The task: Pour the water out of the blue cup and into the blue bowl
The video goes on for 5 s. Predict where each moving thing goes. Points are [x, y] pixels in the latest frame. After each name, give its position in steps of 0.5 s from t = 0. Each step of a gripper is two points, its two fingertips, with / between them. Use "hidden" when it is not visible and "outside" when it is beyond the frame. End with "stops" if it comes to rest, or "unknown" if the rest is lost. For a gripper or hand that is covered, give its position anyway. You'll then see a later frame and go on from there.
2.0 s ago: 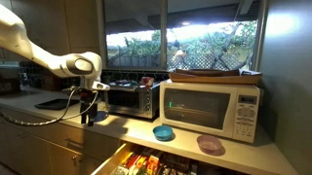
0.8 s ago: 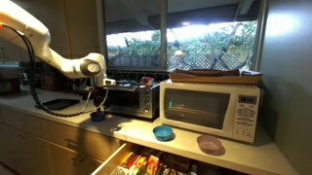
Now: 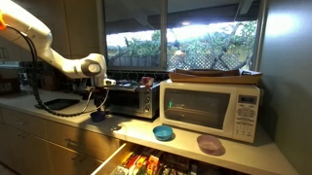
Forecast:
gripper: [107, 114]/[100, 112] [99, 118]/[94, 114] [95, 119]/[92, 113] [98, 120]/[95, 114] [98, 118]/[95, 111] stops

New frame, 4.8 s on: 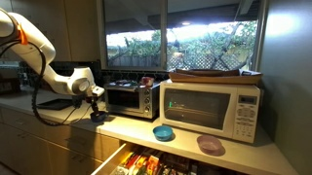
dark blue cup: [98, 116] [98, 116] [98, 117] [98, 117] [98, 117] [102, 114] [105, 112] [110, 111] [126, 112] [134, 112] [143, 114]
gripper: [98, 117]/[95, 111] [99, 120]/[96, 113] [100, 120]/[98, 114] [101, 118]/[100, 116] [99, 118]/[98, 118] [103, 115]/[103, 115] [107, 112]/[107, 111] [109, 111]/[109, 111] [124, 113]/[125, 112] [132, 114]/[133, 113] [137, 114]/[138, 114]

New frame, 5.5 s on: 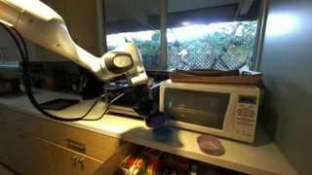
dark blue cup: [157, 120] [162, 121] [166, 122] [169, 122] [171, 121] [172, 119] [172, 118] [172, 116] [172, 114] [173, 112] [171, 111]
gripper: [149, 122]/[150, 122] [153, 123]/[153, 123] [160, 125]/[160, 125] [166, 126]/[166, 126] [167, 124]/[167, 123] [168, 125]/[168, 124] [167, 123]/[167, 123] [168, 120]/[168, 119] [170, 117]/[170, 116] [171, 114]/[171, 114] [170, 114]/[170, 113]

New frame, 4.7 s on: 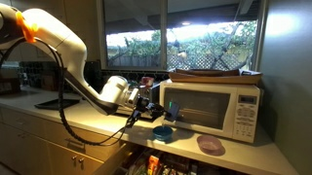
dark blue cup: [173, 112] [171, 110] [168, 107] [166, 105] [165, 105] [163, 105] [161, 105] [163, 106] [167, 111] [173, 117] [179, 123]
gripper: [170, 114]/[170, 114] [169, 112]/[169, 112] [166, 109]/[166, 108] [165, 106]/[165, 106] [164, 106]/[164, 106] [162, 105]/[162, 105] [160, 104]/[160, 104] [161, 104]/[161, 104] [166, 111]/[166, 111] [185, 103]/[185, 102] [187, 117]/[187, 117]

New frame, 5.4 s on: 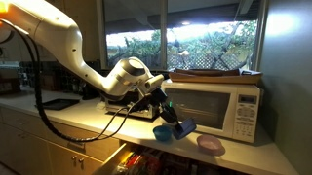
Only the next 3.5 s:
dark blue cup: [184, 128] [177, 138] [183, 132] [182, 131] [184, 137] [181, 141] [181, 138] [182, 138]
gripper: [181, 129]/[181, 129] [171, 140]/[171, 140] [174, 135]/[175, 135] [173, 134]/[174, 133] [174, 139]/[175, 139] [172, 144]/[173, 144] [171, 141]/[172, 141] [174, 140]/[174, 140]

